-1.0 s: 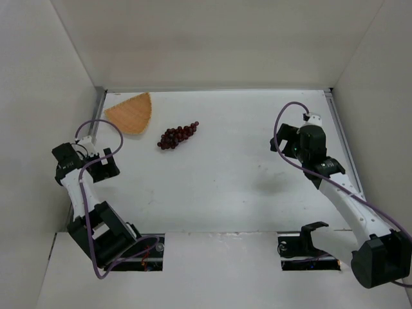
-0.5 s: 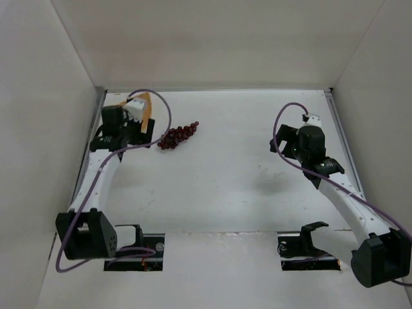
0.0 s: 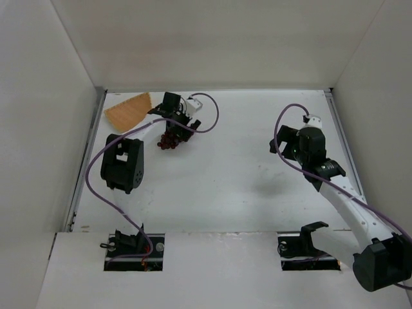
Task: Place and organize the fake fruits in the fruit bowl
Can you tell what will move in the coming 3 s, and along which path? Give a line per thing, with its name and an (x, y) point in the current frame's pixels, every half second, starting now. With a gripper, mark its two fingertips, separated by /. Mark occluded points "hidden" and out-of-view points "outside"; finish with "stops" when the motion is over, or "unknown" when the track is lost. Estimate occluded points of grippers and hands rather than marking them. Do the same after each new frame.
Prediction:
dark red grape bunch: (176, 136) (164, 123) hidden (133, 117) stops
robot's left gripper: (176, 125)/(190, 137) (169, 121)/(172, 122) (120, 105)/(123, 106) (127, 103)/(146, 107) (85, 99)/(111, 100) (89, 180)/(112, 170) (86, 181)/(108, 169)
robot's right gripper: (271, 142)/(292, 147) (267, 144)/(288, 149) (221, 140)/(241, 138) (211, 139)/(231, 136) (218, 141)/(239, 137) (232, 143)/(253, 141) (232, 144)/(253, 142)

